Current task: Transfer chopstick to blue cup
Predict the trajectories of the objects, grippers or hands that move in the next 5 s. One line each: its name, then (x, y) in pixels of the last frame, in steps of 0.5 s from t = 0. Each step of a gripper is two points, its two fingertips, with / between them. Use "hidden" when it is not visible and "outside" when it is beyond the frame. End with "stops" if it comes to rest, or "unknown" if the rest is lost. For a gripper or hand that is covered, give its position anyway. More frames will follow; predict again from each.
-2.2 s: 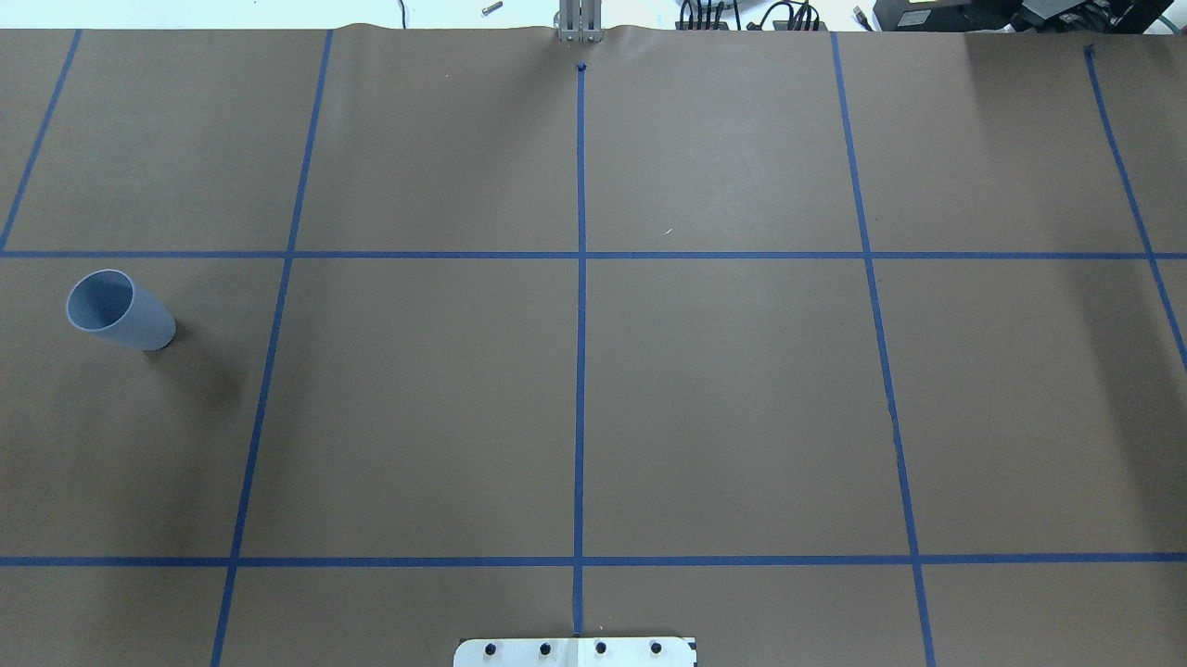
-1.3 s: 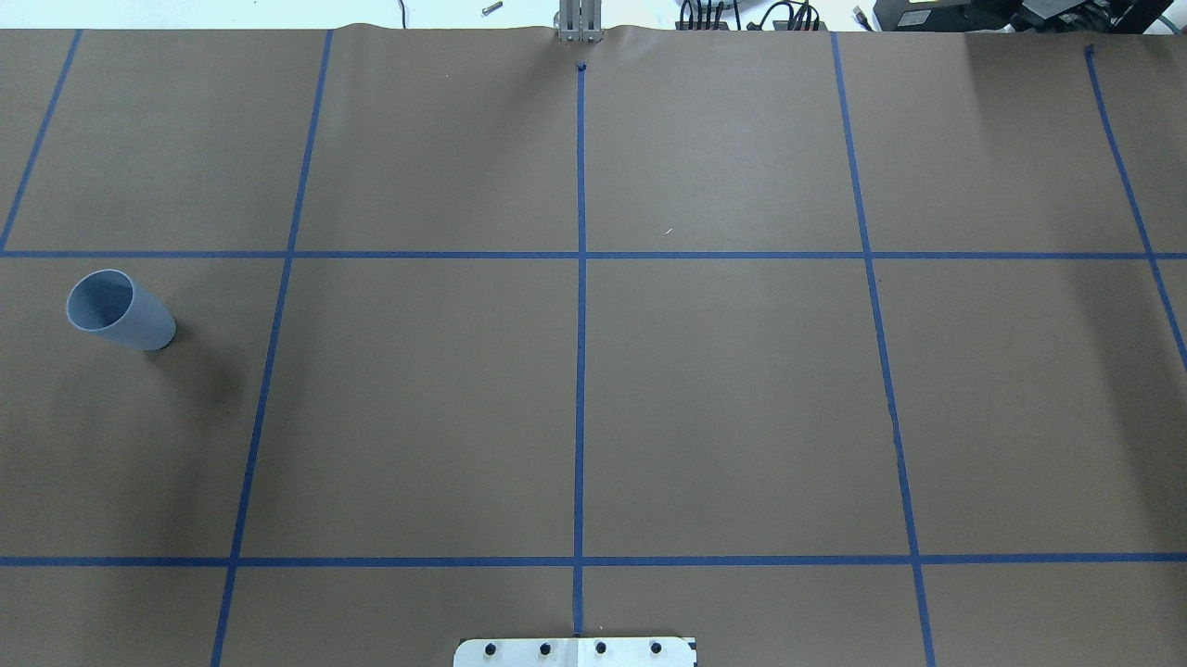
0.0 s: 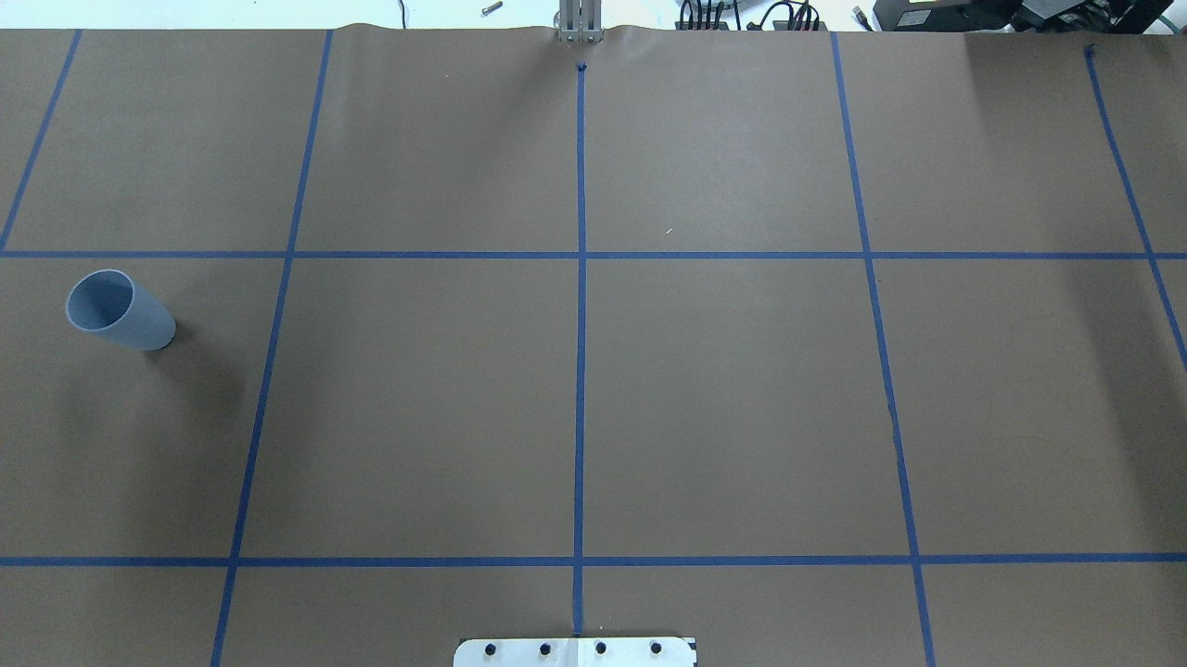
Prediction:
blue cup: (121, 309) (121, 309) (121, 309) (121, 309) (121, 309) (121, 309) (144, 290) (251, 232) (417, 205) (555, 244) (585, 286)
robot's left gripper: outside outside outside/(65, 230) (14, 278)/(90, 275) (34, 297)/(107, 296) (66, 302)/(95, 302) (97, 298)/(100, 298) (199, 211)/(202, 211) (383, 204)/(386, 203) (526, 249)/(529, 247) (550, 302)/(553, 300)

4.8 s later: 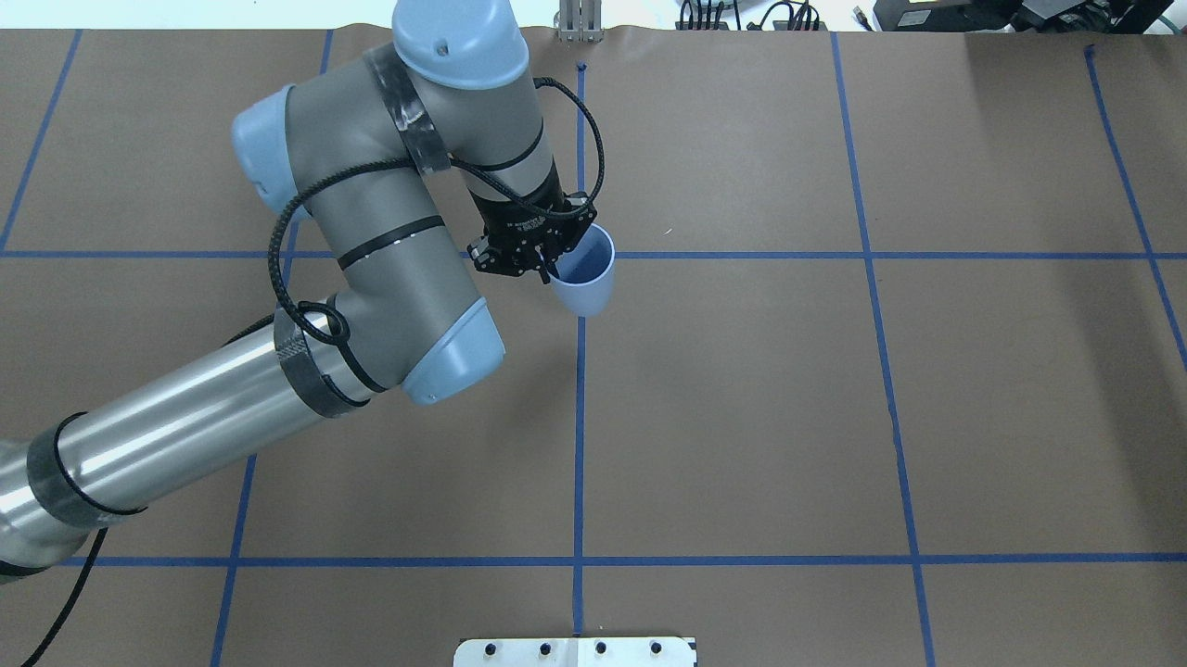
blue cup: (582, 269) (587, 307) (588, 294) (588, 283) stops
robot's left gripper: (546, 276)/(549, 274) (553, 316)/(556, 315) (551, 295)/(554, 294) (558, 286)/(563, 284) (538, 272)/(571, 258) (497, 235)/(569, 199) (454, 221)/(530, 181) (435, 224)/(511, 183) (425, 227)/(501, 187) (421, 230)/(497, 190) (414, 233)/(489, 192)

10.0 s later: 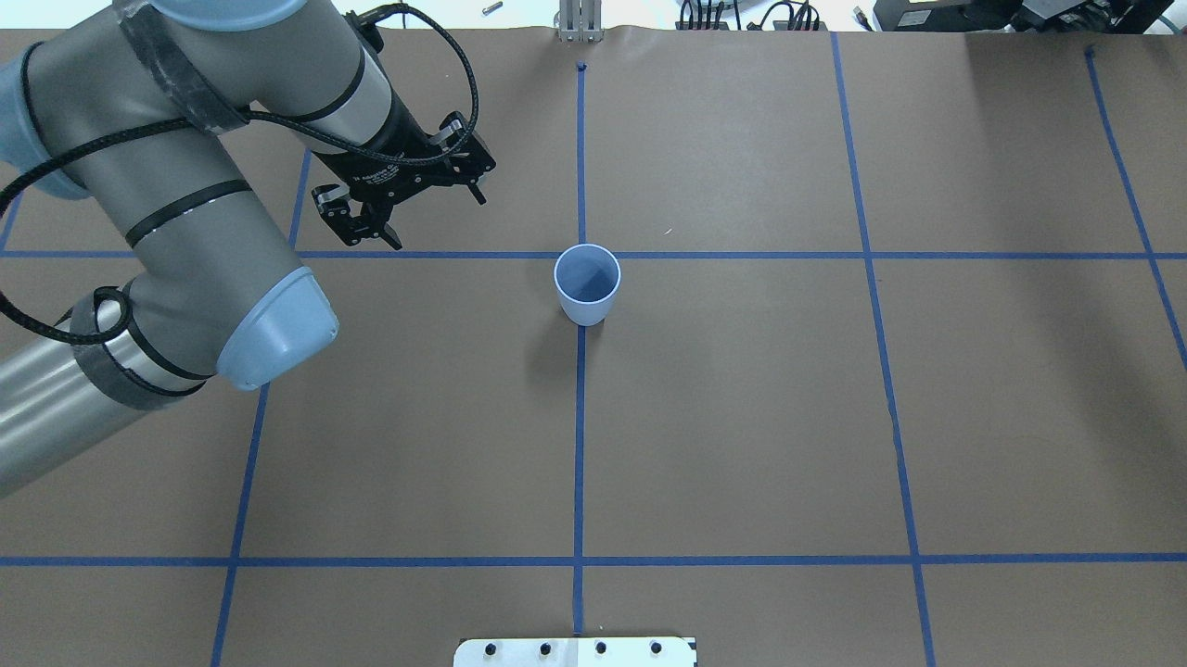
pink chopstick: hidden hidden (1155, 92) (969, 122) (784, 153) (666, 211) (623, 251) (610, 276) (600, 299) (592, 300) (583, 299)
robot's left gripper: (400, 239)/(475, 198) (310, 197)/(390, 160) (115, 157)/(202, 146) outside/(22, 166) outside outside stops
robot's right gripper: outside outside outside (961, 121)/(969, 128) (782, 170)/(790, 175) (660, 240)/(669, 244) (615, 285)/(624, 288) (610, 305)/(619, 308) (598, 324)/(607, 327) (560, 314)/(621, 336) (566, 247)/(648, 280)

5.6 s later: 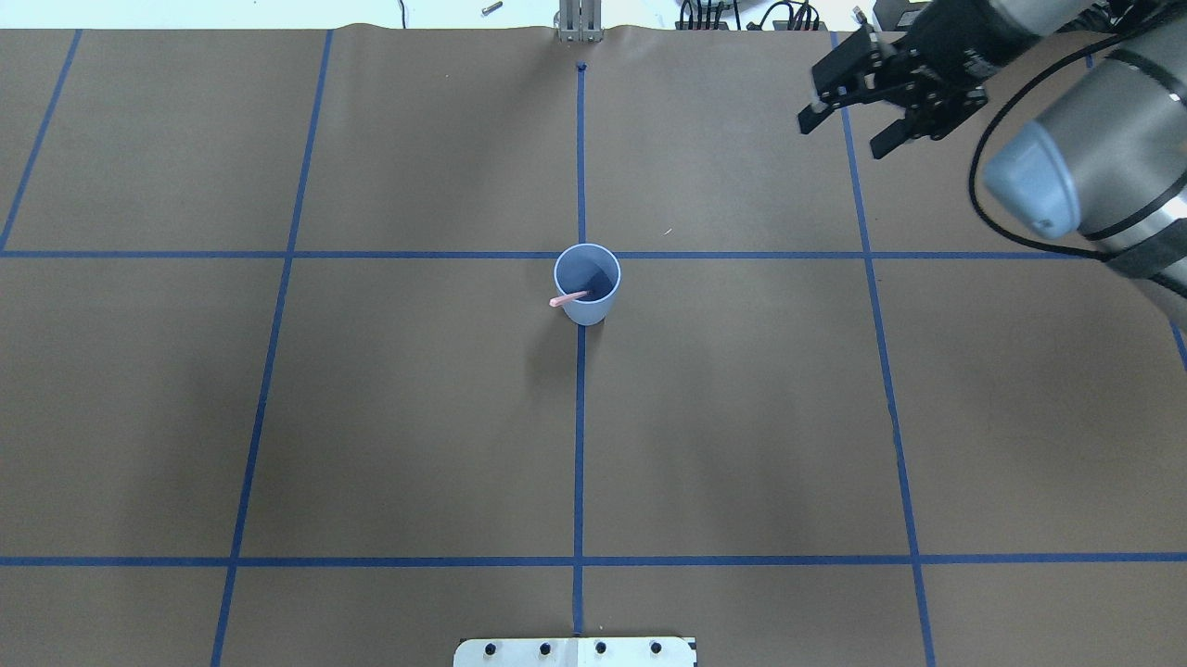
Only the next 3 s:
robot's right gripper: (809, 126)/(874, 149) (984, 113)/(1043, 140) (1096, 129)/(1162, 148) outside outside outside outside

